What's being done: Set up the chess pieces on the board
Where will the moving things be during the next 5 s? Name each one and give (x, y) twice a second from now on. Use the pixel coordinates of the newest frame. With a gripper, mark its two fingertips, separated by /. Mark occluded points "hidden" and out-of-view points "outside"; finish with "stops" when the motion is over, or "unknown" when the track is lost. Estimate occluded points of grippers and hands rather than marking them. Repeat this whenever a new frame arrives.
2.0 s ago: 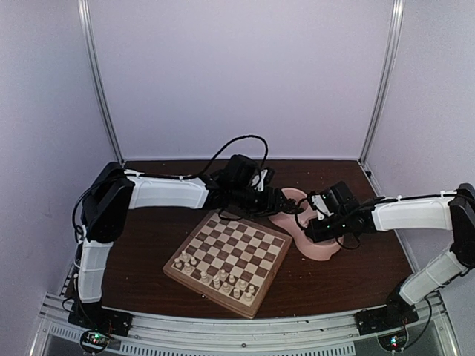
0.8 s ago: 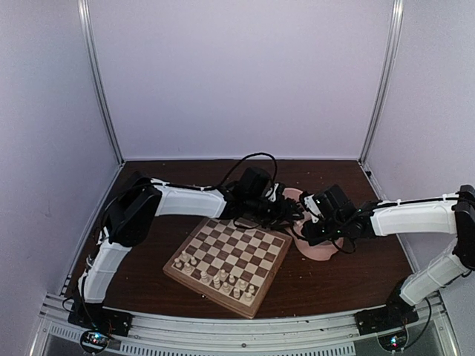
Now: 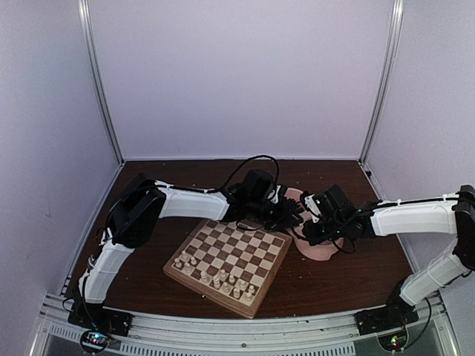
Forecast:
tall white chess piece: hidden hidden (302, 216) (301, 212) (301, 211) (301, 210) (302, 209) (295, 211) (252, 228) (208, 245) (188, 257)
robot's left gripper: (300, 224)/(303, 222) (300, 222)/(302, 221) (295, 211)/(298, 209) (296, 206)/(298, 204) (296, 206)/(298, 204) (297, 205)/(298, 203) (297, 204)/(298, 202) (295, 202)/(297, 200) (264, 181)/(266, 180) (205, 234)/(207, 235) (189, 247)/(191, 249)
robot's right gripper: (304, 232)/(307, 230) (304, 230)/(311, 227) (303, 227)/(313, 223) (304, 224)/(316, 219) (308, 216)/(317, 212) (307, 217)/(314, 214) (307, 218)/(311, 216) (309, 216)/(311, 216) (314, 220)/(316, 220) (318, 221)/(320, 221) (318, 221)/(320, 221)

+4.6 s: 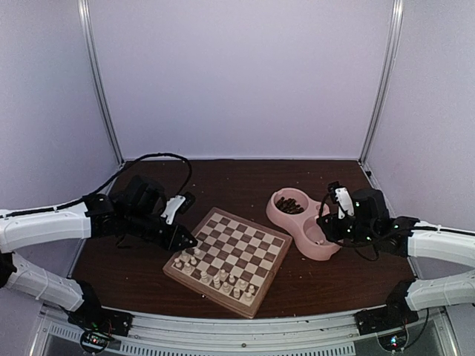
tall white chess piece: (197, 250) (185, 259) (185, 273) (189, 274) (192, 273) (195, 273) stops
robot's left gripper: (194, 242)/(196, 243) (181, 253)/(183, 255) (181, 265)/(183, 268) (185, 265)/(187, 268) (189, 267)/(191, 270) (192, 266)/(194, 269) (194, 267)/(196, 270) (196, 266)/(198, 269) stops

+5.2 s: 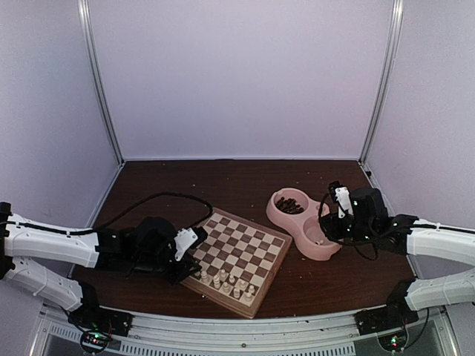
robot's left gripper: (195, 261)/(200, 268) (187, 253)/(193, 260) (182, 244)/(190, 253) (197, 225)/(206, 232) (191, 226)/(200, 233) (190, 225)/(199, 232) (194, 232)/(203, 240) (208, 222)/(218, 231) (242, 224)/(252, 232) (249, 243)/(258, 254) (255, 247)/(263, 256)
robot's right gripper: (321, 220)/(323, 220) (321, 220)/(323, 220) (306, 221)/(308, 220) (271, 240)/(272, 240) (255, 255)/(257, 254) (255, 254)/(262, 252) (263, 247)/(271, 243) (271, 233)/(279, 228) (292, 214)/(302, 211) (305, 207)/(315, 204) (304, 210)/(314, 207)

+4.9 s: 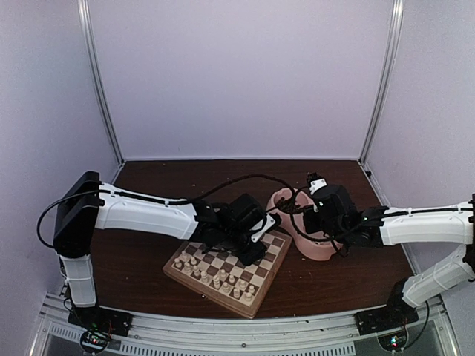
robot's left gripper: (255, 247)/(263, 257) (256, 251)/(261, 256) (256, 252)/(261, 257) (258, 253)/(260, 255) (241, 231)/(243, 233) (211, 244)/(213, 246) (207, 256)/(209, 258) (212, 263)/(213, 265) stops

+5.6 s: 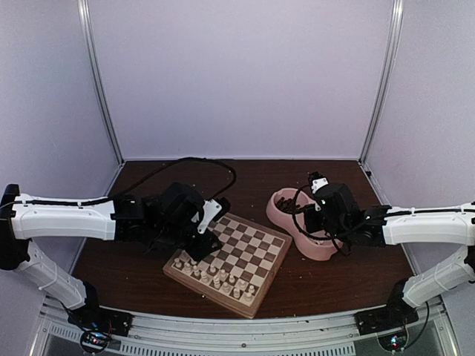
robot's left gripper: (214, 240)/(220, 246) (202, 222)/(211, 227) (190, 221)/(199, 226) (183, 222)/(193, 227) (181, 217)/(191, 222) (182, 215)/(191, 221) (181, 217)/(191, 223) (179, 214)/(189, 220) stops
robot's right gripper: (304, 209)/(314, 207) (313, 213)/(322, 212) (313, 225)/(325, 225) (307, 230)/(322, 230) (308, 229)/(313, 229) (310, 224)/(313, 224) (309, 226)/(321, 226) (309, 240)/(325, 238) (313, 238)/(317, 237) (317, 231)/(319, 231) (312, 233)/(326, 231)

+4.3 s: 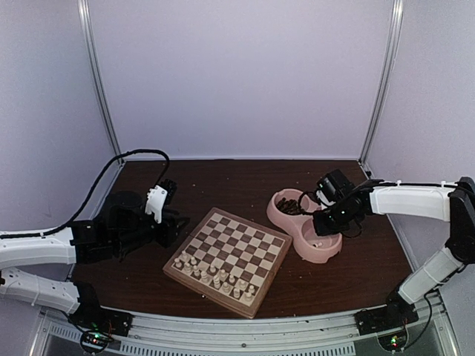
robot's right gripper: (316, 231)/(318, 231) (316, 232)/(323, 231) (307, 237)/(320, 235) (308, 234)/(311, 233) (314, 224)/(315, 223) (317, 226)/(327, 225) (314, 235)/(329, 233) (310, 232)/(316, 231) (315, 231)/(315, 231) (311, 231)/(328, 228) (313, 241)/(333, 237)

